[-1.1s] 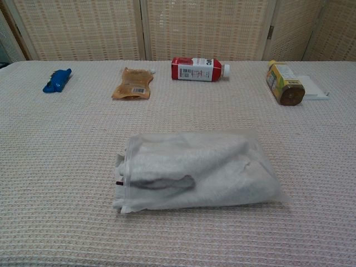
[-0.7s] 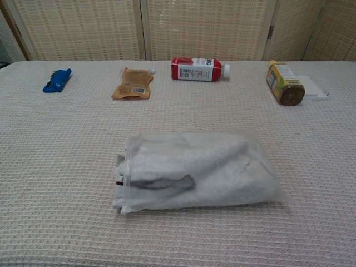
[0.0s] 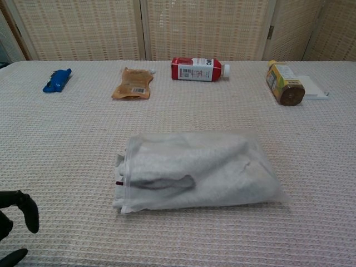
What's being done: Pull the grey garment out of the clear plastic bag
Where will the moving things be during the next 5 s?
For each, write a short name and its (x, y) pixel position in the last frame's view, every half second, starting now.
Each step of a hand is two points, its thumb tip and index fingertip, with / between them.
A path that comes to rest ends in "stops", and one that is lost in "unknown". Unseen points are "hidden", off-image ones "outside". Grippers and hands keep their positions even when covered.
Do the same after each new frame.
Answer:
left robot hand: (26, 251)/(34, 231) (85, 230)/(89, 215) (109, 222)/(113, 206) (119, 215)/(121, 203) (123, 209)/(126, 203) (125, 209)/(129, 206) (128, 213)/(131, 211) (126, 209)/(130, 207) (124, 206)/(128, 204) (123, 203)/(128, 202) (123, 202)/(127, 200)
right robot hand: outside outside outside outside outside outside (351, 195)/(337, 161) (308, 198)/(310, 179) (290, 197)/(296, 184) (282, 195)/(288, 183) (282, 188)/(287, 180)

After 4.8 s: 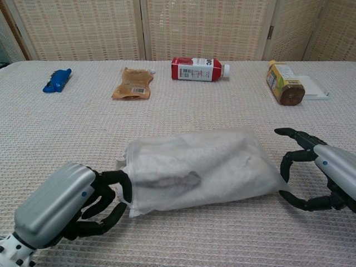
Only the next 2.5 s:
grey garment: (197, 170) (197, 169) (175, 167) (145, 201) stops
clear plastic bag: (201, 170) (203, 168) (256, 153) (305, 156) (307, 167) (308, 174)
left robot hand: (124, 203)/(128, 201) (121, 200)/(125, 197) (77, 169)/(81, 166) (35, 154)/(39, 152) (36, 165)/(45, 118) (37, 171)/(49, 98)
right robot hand: (280, 191)/(285, 182) (284, 182)/(290, 177) (338, 150)/(343, 145) outside outside outside

